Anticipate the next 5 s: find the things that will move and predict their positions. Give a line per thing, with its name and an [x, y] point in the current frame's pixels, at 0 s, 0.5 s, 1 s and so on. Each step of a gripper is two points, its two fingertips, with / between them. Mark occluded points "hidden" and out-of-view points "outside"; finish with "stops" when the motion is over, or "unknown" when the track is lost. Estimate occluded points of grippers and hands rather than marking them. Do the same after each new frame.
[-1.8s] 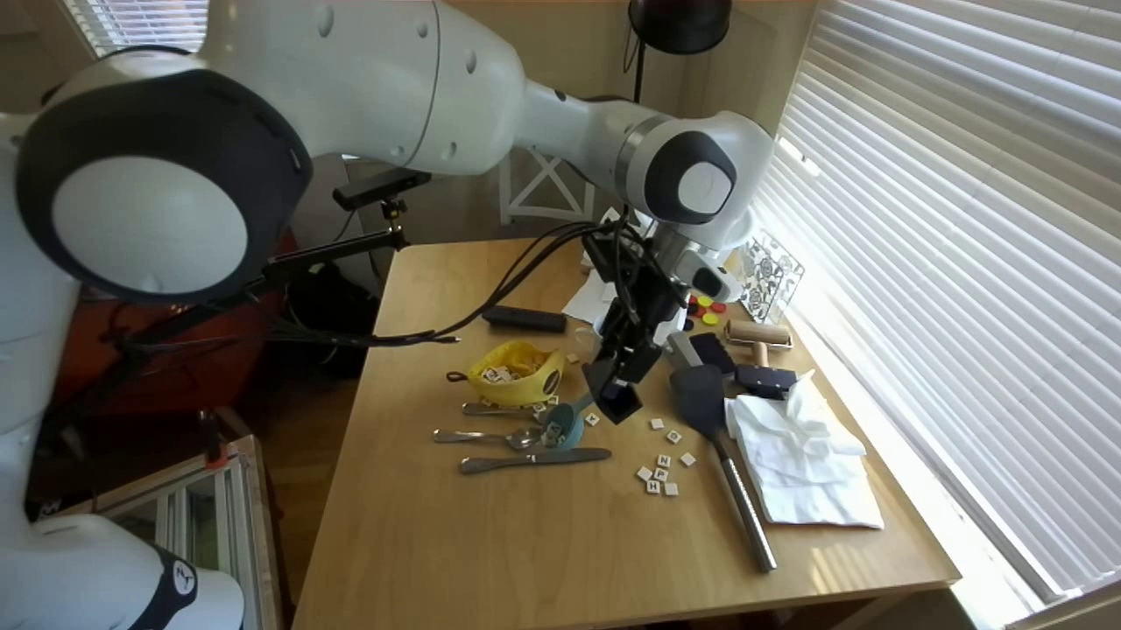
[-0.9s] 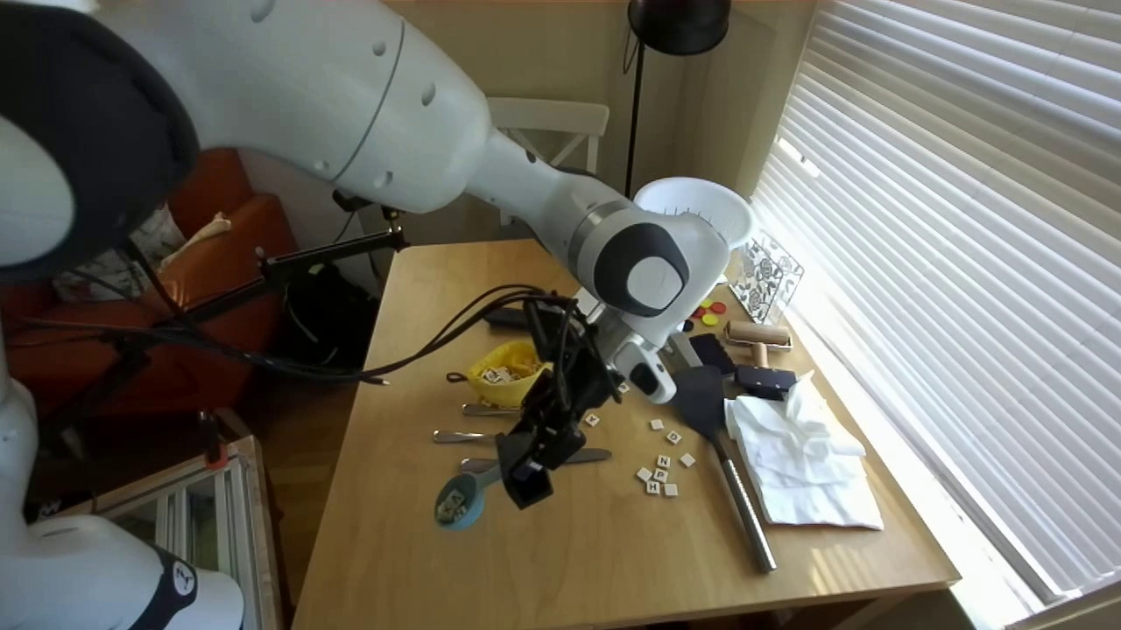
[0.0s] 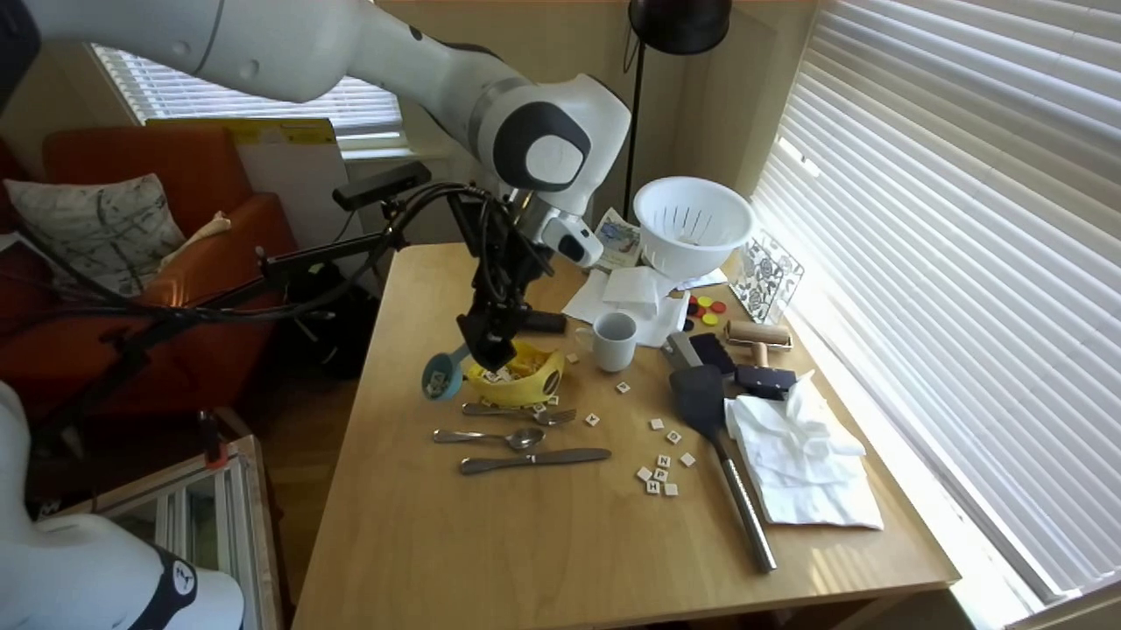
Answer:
blue measuring scoop with black block handle: [468, 355] [483, 337] [522, 329] [558, 288] [593, 274] [619, 276] [641, 282] [647, 292] [636, 289] stops
scoopful of small letter tiles: [436, 382] [453, 365] [497, 357] [535, 318] [570, 303] [597, 302] [620, 306] [626, 319] [611, 322] hidden hidden
gripper: [484, 352]/[474, 328] [497, 332]/[486, 309] [535, 325]/[524, 302] [569, 285]/[556, 263] [605, 269]/[592, 247] [633, 273]/[620, 250] [651, 281]/[638, 258] [658, 292]/[644, 269] [646, 295]/[628, 271] [649, 288]/[629, 264] [654, 287]/[634, 263]

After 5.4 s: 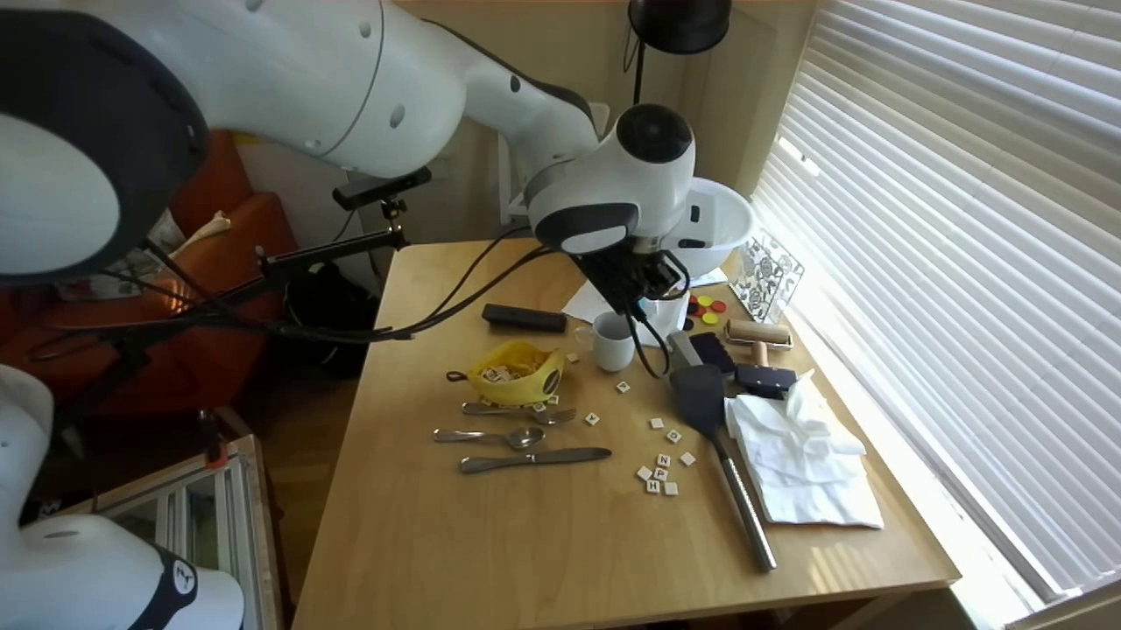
blue measuring scoop with black block handle: [638, 287] [613, 238] [594, 231] [577, 310] [559, 422] [514, 456] [485, 450] [504, 459] [514, 501] [511, 522] [514, 529]
gripper: [651, 290]/[629, 267] [617, 235]/[595, 213] [594, 216]/[578, 196] [584, 294]/[575, 274] [576, 415]/[568, 387] [526, 465]/[519, 430] [514, 461]/[510, 426] [533, 466]/[530, 433] [545, 515]/[544, 479] [538, 541]/[539, 503] [544, 546]/[543, 509]

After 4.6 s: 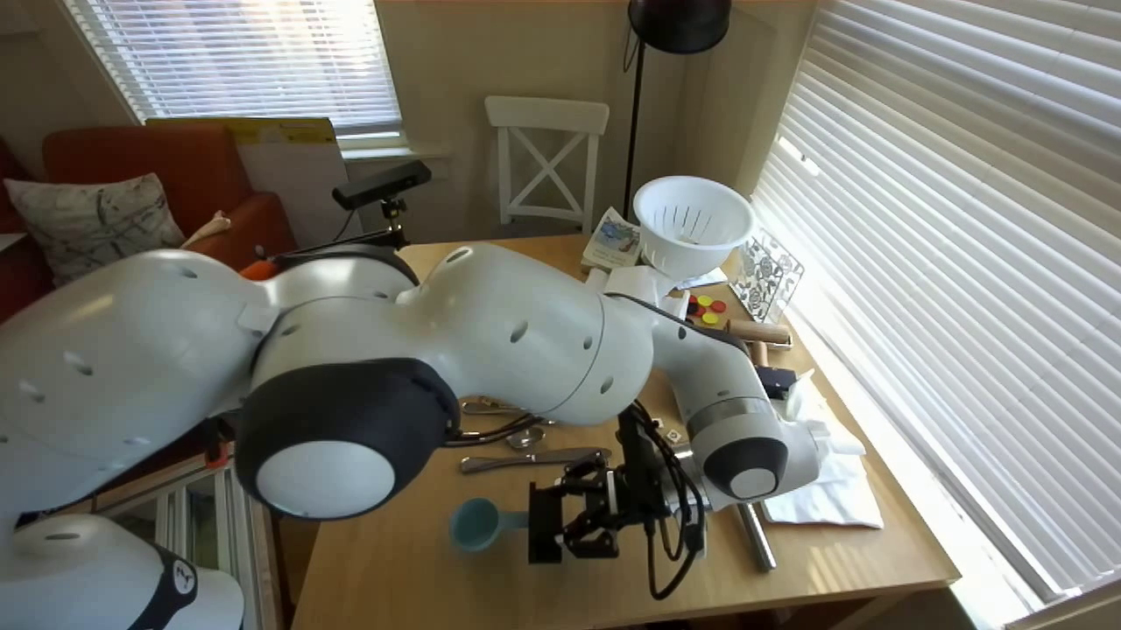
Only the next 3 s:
gripper: [539, 543]/[539, 505] [544, 547]/[543, 509] [551, 553]/[548, 498] [561, 519]/[555, 463] [592, 520]/[571, 459] [596, 543]/[563, 484] [574, 557]/[542, 498]

